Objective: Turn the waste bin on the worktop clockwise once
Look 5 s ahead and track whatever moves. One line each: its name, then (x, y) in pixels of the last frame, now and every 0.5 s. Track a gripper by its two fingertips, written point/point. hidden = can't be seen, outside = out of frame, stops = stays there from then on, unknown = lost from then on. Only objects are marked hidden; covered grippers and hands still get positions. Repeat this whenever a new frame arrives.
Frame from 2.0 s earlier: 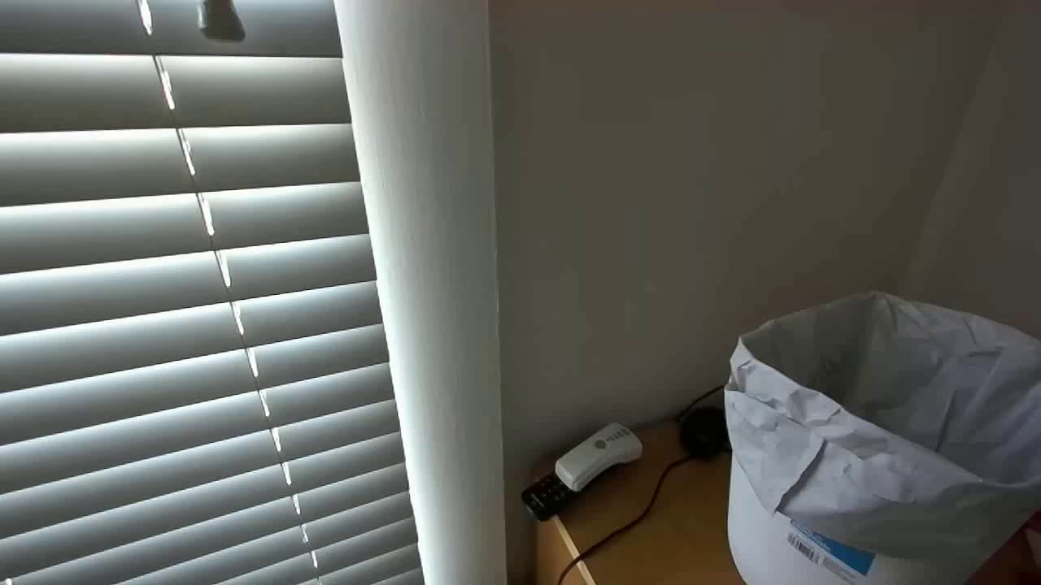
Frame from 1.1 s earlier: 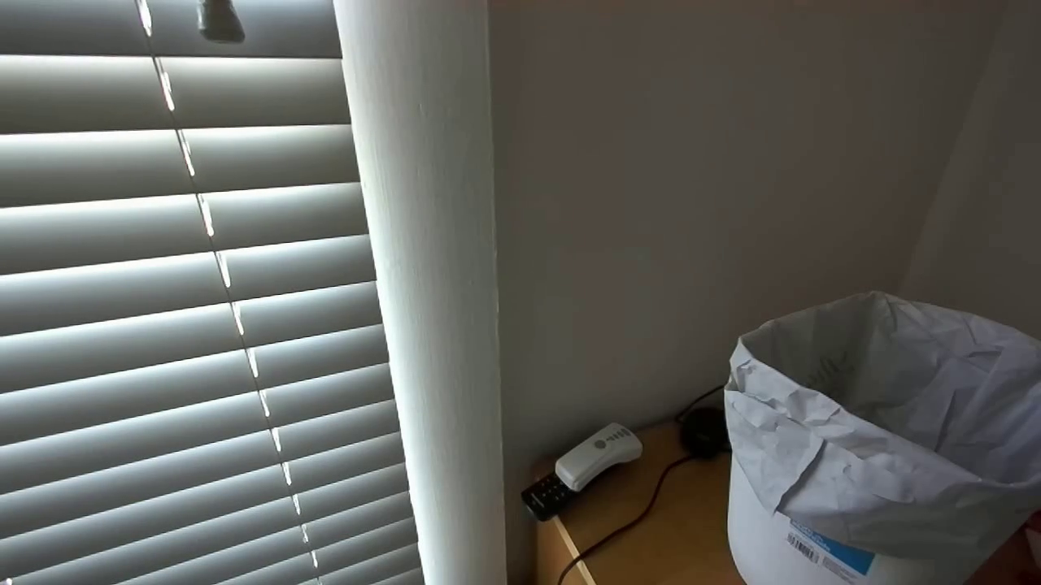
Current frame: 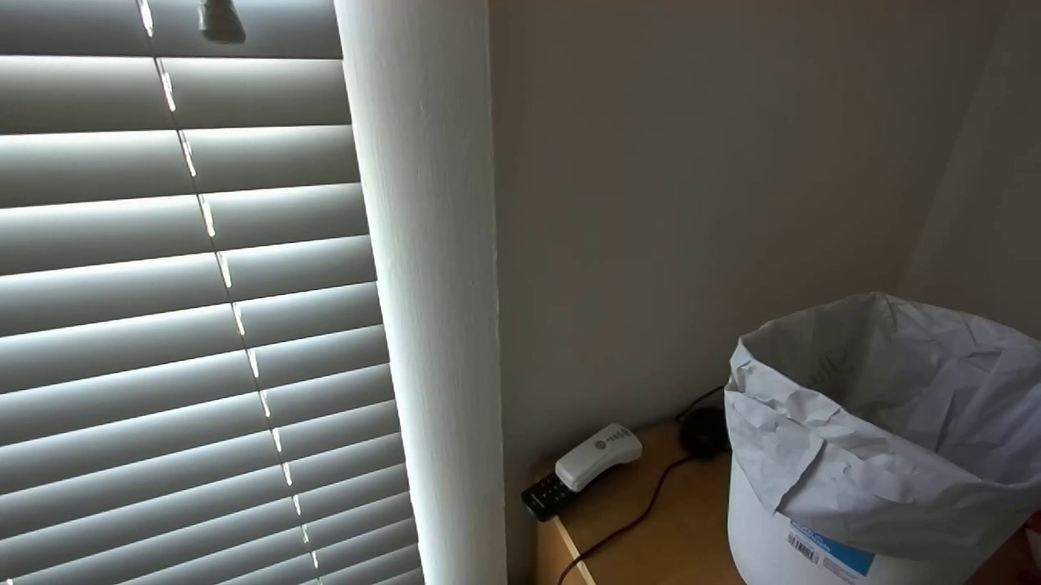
white waste bin with liner: (882, 449) (882, 449) (882, 449) (880, 449) (874, 449) (867, 450) (864, 450) (860, 449) (868, 450) (878, 452) (877, 453)
black robot gripper: outside outside outside (1021, 359)/(1039, 379) (1036, 351)/(1039, 406) (1035, 366)/(1039, 420) (1035, 373)/(1039, 422) (1035, 370)/(1039, 419) (1038, 370)/(1039, 419) outside outside

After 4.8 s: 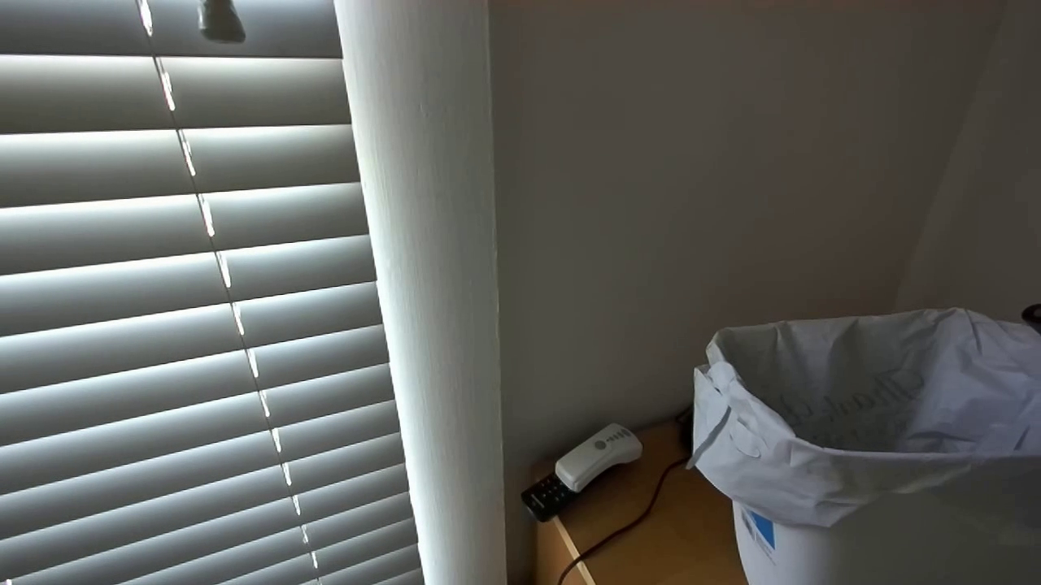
white waste bin with liner: (878, 452) (874, 454) (870, 457) (864, 458) (869, 453) (878, 451) (885, 451) (889, 452) (892, 454) (896, 456) (900, 459)
black robot gripper: outside outside (1039, 382)/(1039, 426) (1039, 386)/(1039, 429) (1039, 382)/(1039, 422) (1039, 392)/(1039, 425) (1039, 400)/(1039, 427) (1039, 406)/(1039, 430) (1039, 416)/(1039, 438) (1039, 440)/(1039, 461) (1036, 471)/(1039, 489)

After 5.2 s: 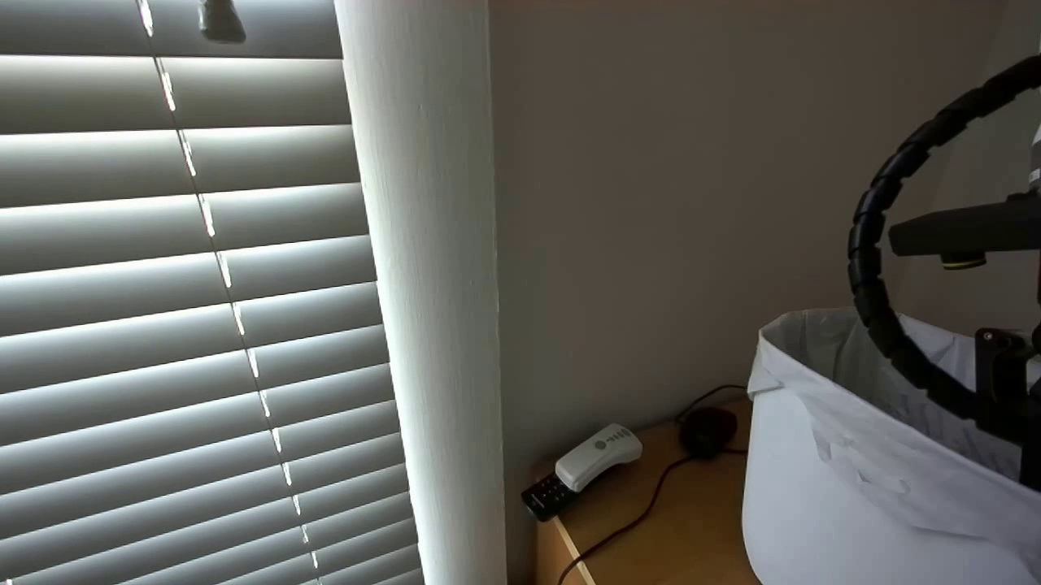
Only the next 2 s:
black robot gripper: (1031, 484)/(1039, 501) (1016, 469)/(1039, 512) (1038, 416)/(1039, 447) outside outside

